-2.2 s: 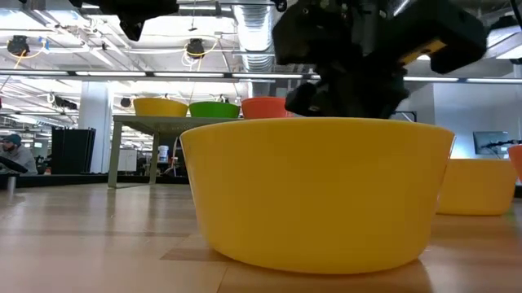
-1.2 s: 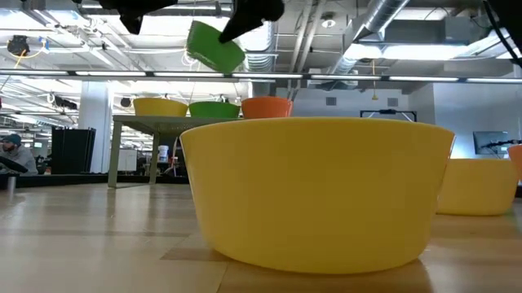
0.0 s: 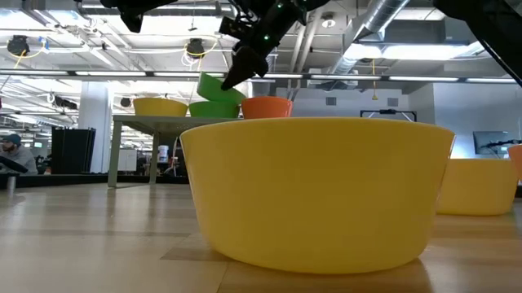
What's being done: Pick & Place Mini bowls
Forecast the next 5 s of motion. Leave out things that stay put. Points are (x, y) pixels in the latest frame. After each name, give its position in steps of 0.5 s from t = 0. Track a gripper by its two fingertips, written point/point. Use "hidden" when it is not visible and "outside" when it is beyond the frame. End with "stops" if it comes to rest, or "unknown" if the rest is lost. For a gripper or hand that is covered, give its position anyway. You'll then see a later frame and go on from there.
green mini bowl: (221, 90) (219, 96) (216, 102) (214, 107) stops
yellow mini bowl: hidden hidden hidden hidden hidden hidden hidden hidden hidden (304, 120) (294, 112)
robot's left gripper: outside outside outside (179, 1)/outside (179, 2)/outside outside outside outside outside (214, 28)/(211, 23) (261, 74)/(257, 70)
robot's right gripper: (223, 88)/(223, 88) (225, 89)/(225, 88) (220, 82)/(220, 79) (263, 12)/(262, 16) (327, 101)/(327, 104) (360, 163)/(361, 162) (357, 165)/(359, 165) (362, 171)/(363, 170) (357, 163)/(357, 163) (312, 104)/(312, 104) (302, 95)/(302, 95)

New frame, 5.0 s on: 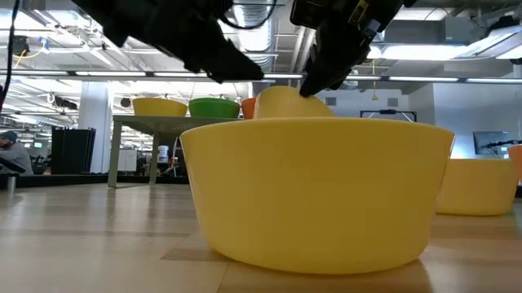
yellow mini bowl: (294, 112) (281, 106) (277, 101) (234, 89) (191, 77) (162, 54) (158, 88) (157, 98) (157, 103) stops
robot's left gripper: (261, 74)/(257, 70) (264, 79)/(261, 74) (257, 89)/(254, 86) (238, 93)/(238, 93) (186, 52)/(186, 52) (166, 39)/(166, 39) (165, 85)/(165, 85) (166, 89)/(166, 89) (168, 91)/(170, 92) (189, 44)/(189, 42) (184, 40)/(179, 33)
robot's right gripper: (302, 95)/(302, 95) (294, 89)/(294, 89) (284, 72)/(284, 72) (282, 75)/(280, 77) (279, 74)/(277, 77) (270, 67)/(269, 70) stops

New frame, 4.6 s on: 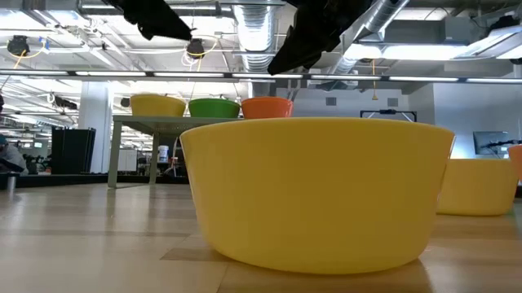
yellow mini bowl: (316, 193) (316, 193) (316, 193) (316, 193) (318, 187) (322, 179) (324, 182) (327, 184) (308, 177) (262, 150) (233, 112)
robot's left gripper: (189, 38)/(189, 34) (185, 49)/(180, 41) (190, 75)/(186, 69) (191, 62)/(188, 54) (197, 56)/(193, 47) (199, 52)/(195, 44) (200, 51)/(196, 43) (200, 51)/(196, 43) (201, 50)/(197, 42) (189, 27)/(176, 19) (205, 95)/(194, 97)
robot's right gripper: (270, 69)/(269, 72) (270, 69)/(269, 72) (288, 61)/(285, 65) (319, 99)/(317, 107) (319, 145)/(317, 154) (304, 130)/(301, 137) (308, 147)/(306, 150) (312, 159)/(311, 160) (328, 174)/(328, 175) (252, 128)/(252, 128) (253, 119)/(254, 119)

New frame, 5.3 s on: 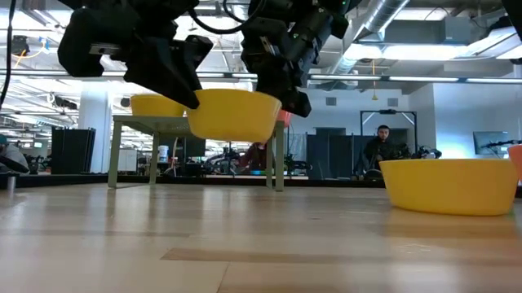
yellow mini bowl: (233, 115) (190, 123) (165, 41) (159, 63) (159, 88) (160, 98) (159, 103) stops
yellow mini bowl: (449, 186) (449, 186) (449, 186) (449, 186) (449, 186) (449, 186) (449, 186) (449, 186) (449, 186) (449, 173) (429, 166)
robot's left gripper: (204, 103)/(198, 105) (171, 104)/(171, 104) (149, 14)/(149, 14) (161, 52)/(161, 52) (162, 85)/(162, 85) (163, 92)/(163, 92) (166, 78)/(166, 79) (181, 41)/(177, 37) (190, 38)/(186, 34) (190, 38)/(187, 34) (194, 34)/(191, 30)
robot's right gripper: (251, 116)/(252, 117) (242, 91)/(244, 96) (284, 37)/(285, 41) (316, 88)/(315, 93) (311, 88)/(310, 92) (311, 88)/(310, 92) (311, 87)/(311, 91) (343, 115)/(340, 119) (431, 157)/(430, 160) (437, 180)/(436, 181) (427, 186)/(426, 187)

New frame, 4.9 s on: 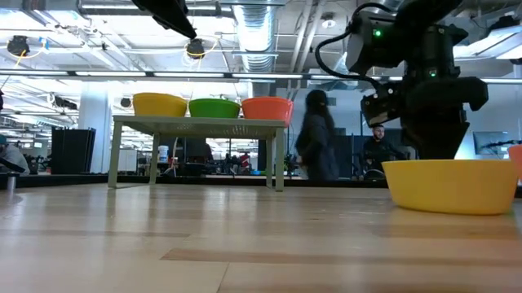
yellow mini bowl: (451, 186) (369, 111) (309, 123) (266, 112) (250, 103) (241, 101) (235, 104) (226, 99) (207, 93) (191, 91) (177, 91)
robot's left gripper: (192, 37)/(189, 33) outside (231, 71)/(217, 70) (233, 74)/(220, 75) (230, 61)/(219, 62) (231, 58)/(221, 60) (219, 84)/(210, 86) (205, 85)/(205, 85) (192, 77)/(191, 77) (176, 21)/(176, 20) (165, 44)/(165, 44)
robot's right gripper: (434, 188)/(432, 189) (368, 131)/(368, 131) (297, 135)/(297, 136) (262, 121)/(262, 121) (252, 116)/(252, 117) (251, 115)/(251, 116) (251, 114)/(251, 114) (239, 100)/(239, 102) (261, 50)/(262, 56) (306, 64)/(306, 68) (312, 104)/(312, 108)

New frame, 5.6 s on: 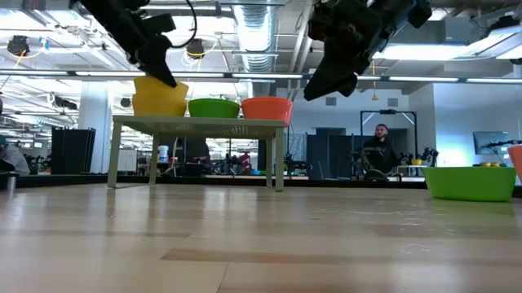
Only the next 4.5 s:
yellow mini bowl: (161, 90) (161, 94) (161, 98) stops
green mini bowl: (470, 183) (470, 183) (470, 183) (470, 183) (470, 183) (470, 183) (473, 183) (450, 171) (348, 104) (264, 30)
robot's left gripper: (173, 84)/(174, 85) (175, 87)/(176, 87) (190, 63)/(192, 63) (201, 31)/(200, 28) (205, 43)/(203, 39) (204, 41)/(203, 37) (205, 40)/(204, 36) (206, 39)/(204, 35) (191, 23)/(187, 16) (156, 18)/(152, 9)
robot's right gripper: (305, 93)/(305, 97) (305, 93)/(305, 97) (305, 93)/(305, 97) (310, 99)/(311, 103) (426, 147)/(430, 148) (434, 154)/(439, 154) (449, 171)/(454, 170) (440, 171)/(440, 171) (336, 62)/(336, 62) outside

